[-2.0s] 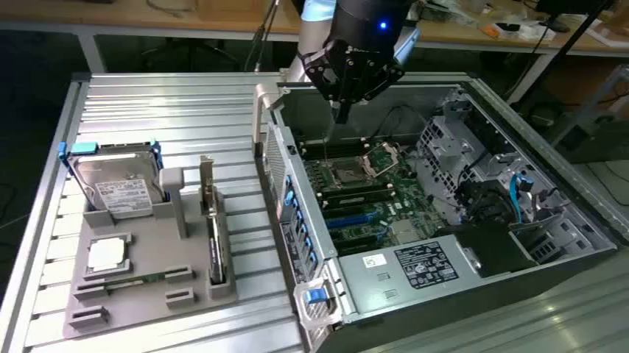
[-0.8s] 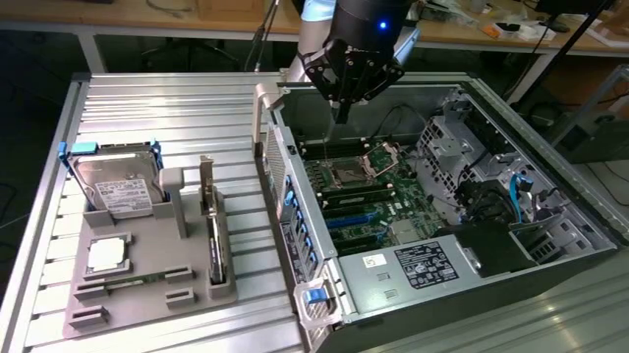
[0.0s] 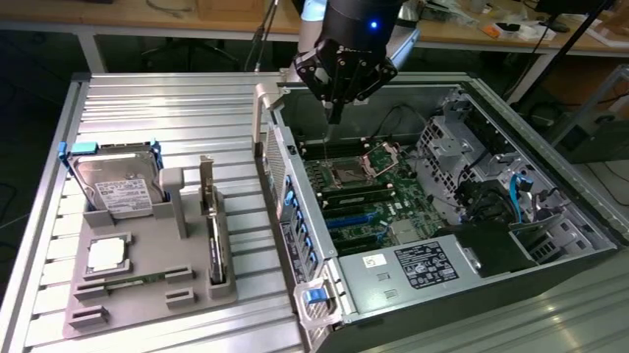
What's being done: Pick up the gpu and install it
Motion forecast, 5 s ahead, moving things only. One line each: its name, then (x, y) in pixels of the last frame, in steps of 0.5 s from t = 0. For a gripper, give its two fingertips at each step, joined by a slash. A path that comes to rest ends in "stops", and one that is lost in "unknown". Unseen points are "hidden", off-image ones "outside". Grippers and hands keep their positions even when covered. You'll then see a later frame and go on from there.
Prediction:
gripper: (330, 119)/(330, 119) (322, 119)/(321, 119) (318, 120)/(317, 120) (316, 120)/(316, 120) (316, 120)/(316, 120) (316, 120)/(316, 120) (314, 120)/(314, 120) (312, 120)/(311, 120) (309, 120)/(308, 120) (305, 120)/(305, 120) (302, 120)/(302, 120)

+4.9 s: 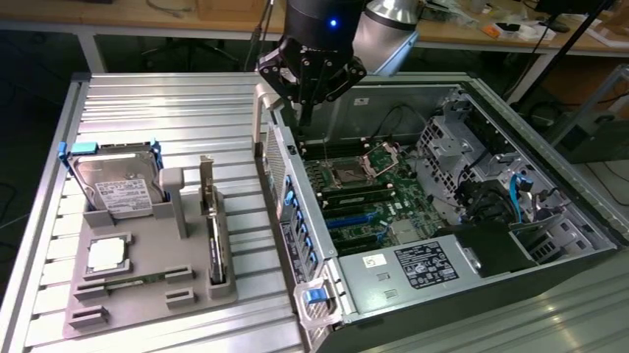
gripper: (303, 120)/(302, 120) (302, 120)/(301, 120) (302, 120)/(301, 120) (301, 121)/(300, 121) (297, 121)/(297, 121) (294, 122)/(294, 122) (291, 124)/(290, 124) (286, 126)/(286, 126) (280, 128)/(279, 128) (273, 130)/(272, 130) (267, 131)/(266, 131)

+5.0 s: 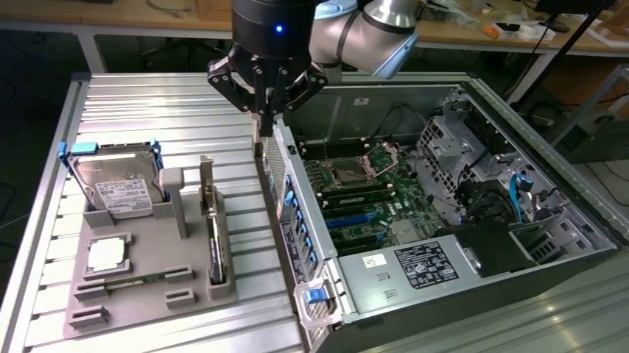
gripper: (267, 131)/(266, 131) (262, 131)/(261, 131) (259, 132)/(259, 132) (253, 133)/(253, 133) (249, 133)/(248, 133) (246, 134)/(245, 134) (241, 134)/(240, 134) (233, 135)/(232, 135) (228, 136)/(228, 136) (225, 136)/(225, 136) (221, 137)/(220, 137)

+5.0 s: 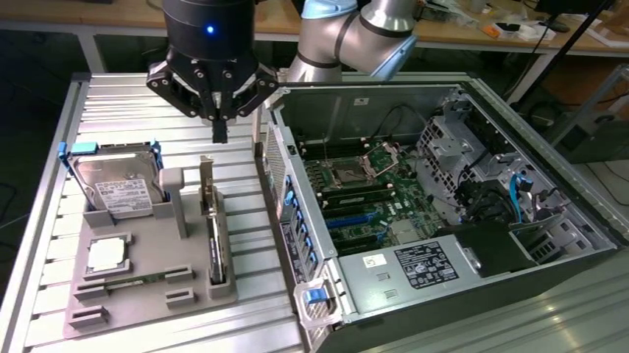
gripper: (221, 137)/(220, 137) (218, 137)/(218, 137) (216, 137)/(215, 138) (212, 138)/(211, 138) (208, 138)/(208, 138) (205, 139)/(204, 139) (201, 139)/(201, 139) (198, 139)/(198, 139) (195, 140)/(195, 140) (192, 140)/(192, 140) (189, 140)/(189, 140)

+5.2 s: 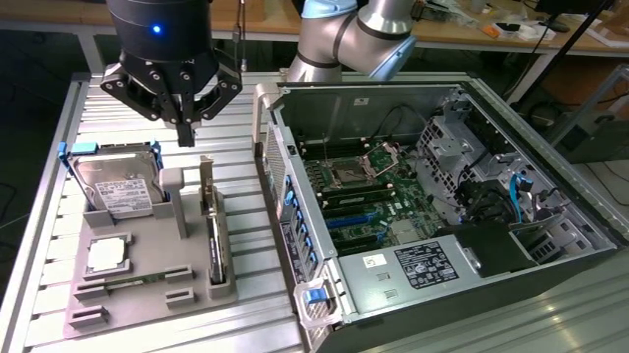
gripper: (188, 140)/(187, 140) (184, 141)/(184, 141) (181, 141)/(180, 141) (177, 141)/(177, 141) (174, 142)/(174, 142) (171, 142)/(170, 142) (168, 142)/(167, 142) (167, 143)/(166, 143) (167, 143)/(166, 143) (167, 143)/(166, 143) (173, 143)/(160, 143)

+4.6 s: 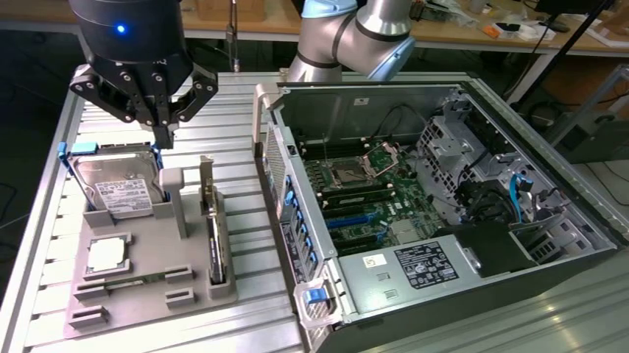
gripper: (167, 143)/(166, 143) (174, 142)/(159, 143) (185, 141)/(147, 142) (192, 139)/(139, 141) (192, 139)/(139, 141) (192, 139)/(139, 141) (196, 139)/(143, 141) (199, 139)/(146, 140) (203, 140)/(151, 142) stops

